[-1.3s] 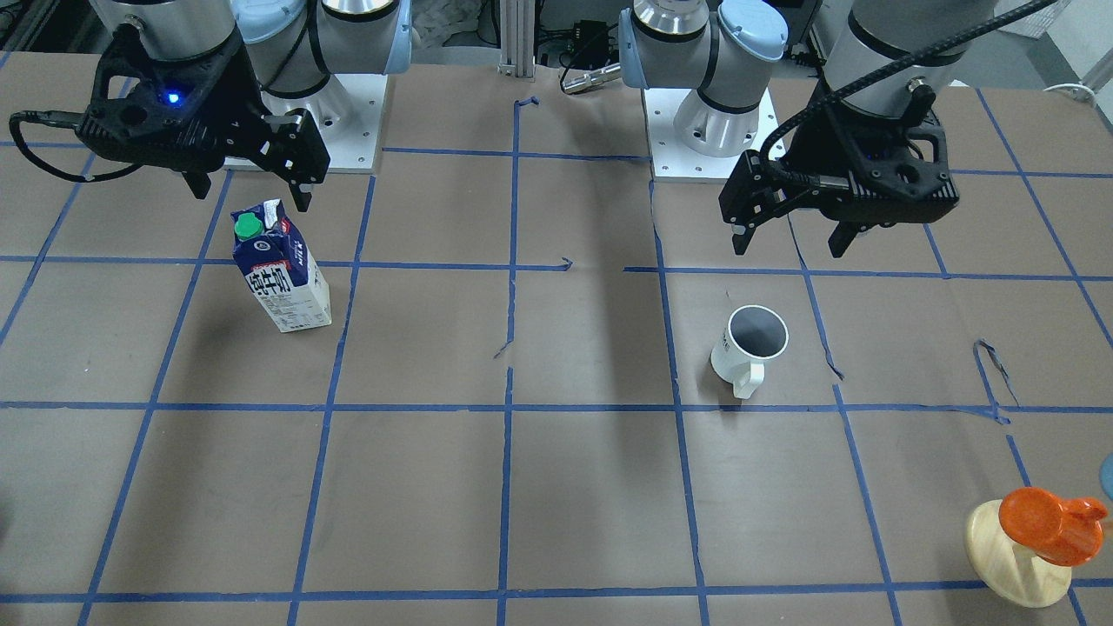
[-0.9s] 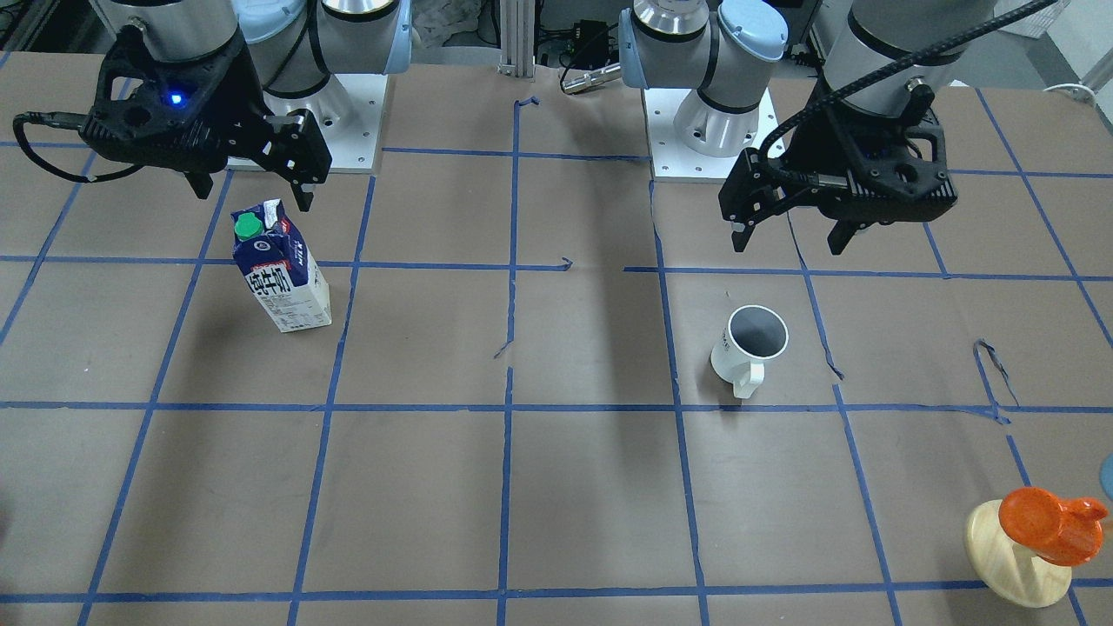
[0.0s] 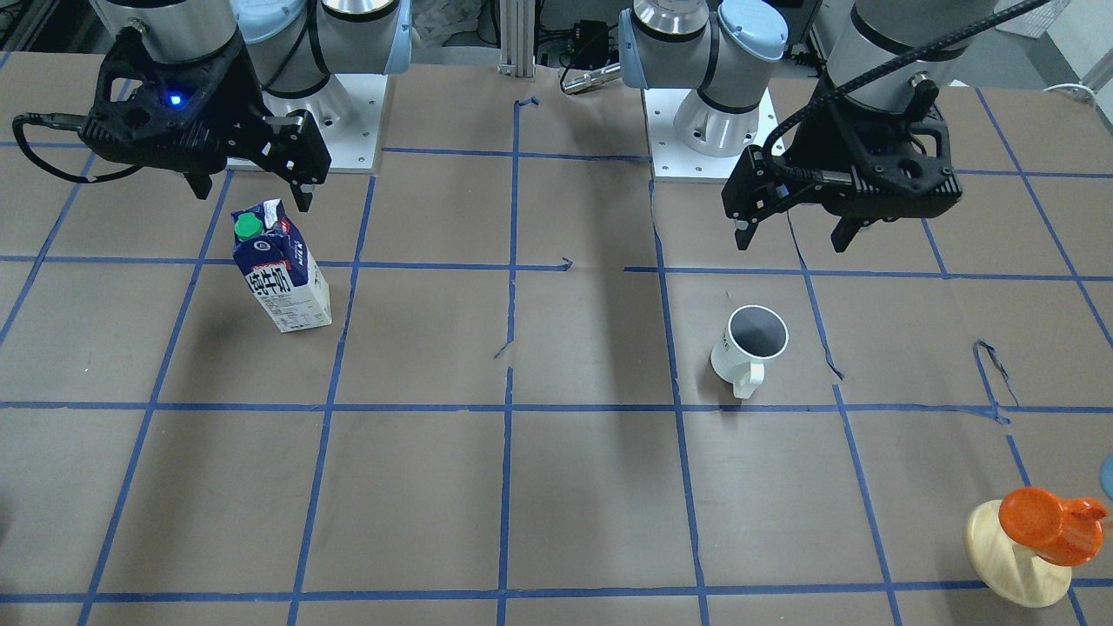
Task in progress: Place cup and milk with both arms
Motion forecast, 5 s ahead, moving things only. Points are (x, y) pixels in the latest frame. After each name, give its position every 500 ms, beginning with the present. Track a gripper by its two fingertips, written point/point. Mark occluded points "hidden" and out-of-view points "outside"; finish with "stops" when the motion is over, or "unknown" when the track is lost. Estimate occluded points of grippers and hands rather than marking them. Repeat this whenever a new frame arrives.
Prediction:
white mug: (749, 349) (749, 349) (749, 349) (749, 349) (749, 349) (749, 349) (749, 349) (746, 353) (726, 363) (637, 388) (547, 412)
robot's left gripper: (831, 246)/(745, 244) (831, 248)/(745, 246) (835, 249)/(749, 248) (858, 284)/(784, 285) (848, 317)/(787, 318) (822, 332)/(766, 332) (804, 341)/(760, 342) (771, 344)/(764, 344) (764, 359)/(761, 360) (686, 394)/(683, 395) (581, 408)/(577, 408)
robot's right gripper: (302, 205)/(210, 193) (302, 205)/(210, 193) (303, 205)/(211, 192) (301, 205)/(209, 193) (295, 206)/(204, 204) (284, 208)/(200, 218) (286, 210)/(208, 220) (279, 223)/(202, 231) (274, 222)/(199, 228) (282, 216)/(211, 223) (285, 226)/(215, 231)

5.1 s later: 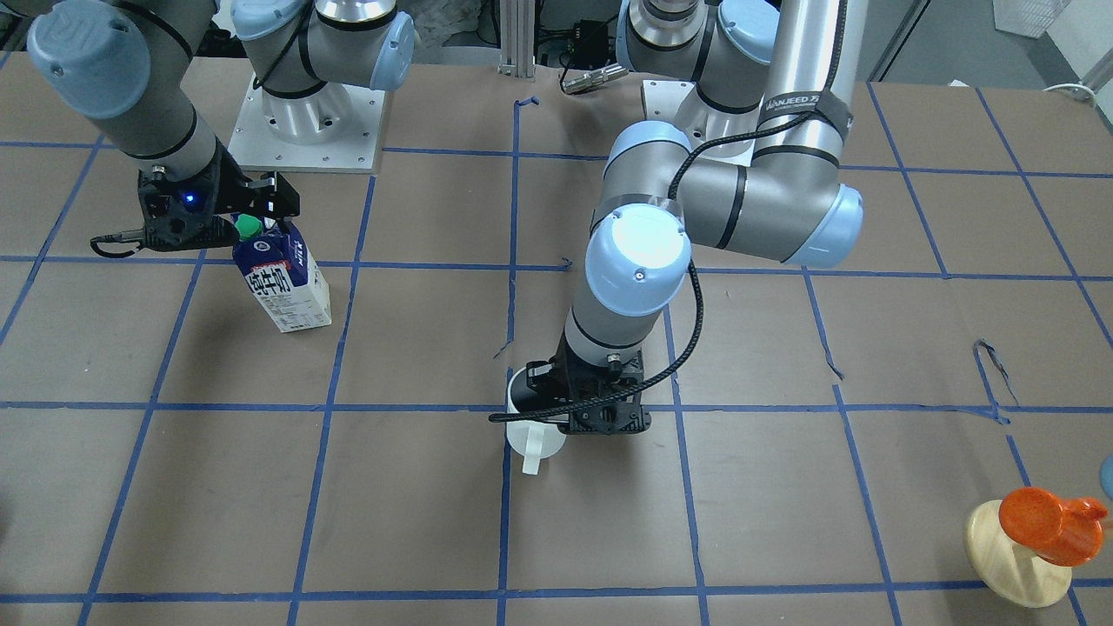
blue and white milk carton: (283, 270) (282, 271) (271, 279) (254, 300) (259, 370) (316, 400) (400, 408) (434, 411) stops
white mug: (536, 416) (521, 420) (514, 425) stops
robot's left gripper: (573, 407)/(570, 407) (550, 406)/(546, 406) (545, 423)/(540, 423) (567, 423)/(521, 423) (683, 398)/(610, 395) (789, 327)/(706, 316) (819, 271)/(732, 258) (836, 274)/(746, 262) (837, 277)/(747, 265) (839, 277)/(749, 266) (839, 248)/(752, 240)
robot's right gripper: (285, 226)/(215, 232) (281, 230)/(230, 234) (272, 231)/(234, 234) (242, 251)/(202, 253) (238, 316)/(195, 315) (317, 375)/(275, 374) (411, 370)/(371, 366) (445, 373)/(404, 367) (451, 368)/(373, 357) (386, 278)/(297, 268) (337, 180)/(244, 173)

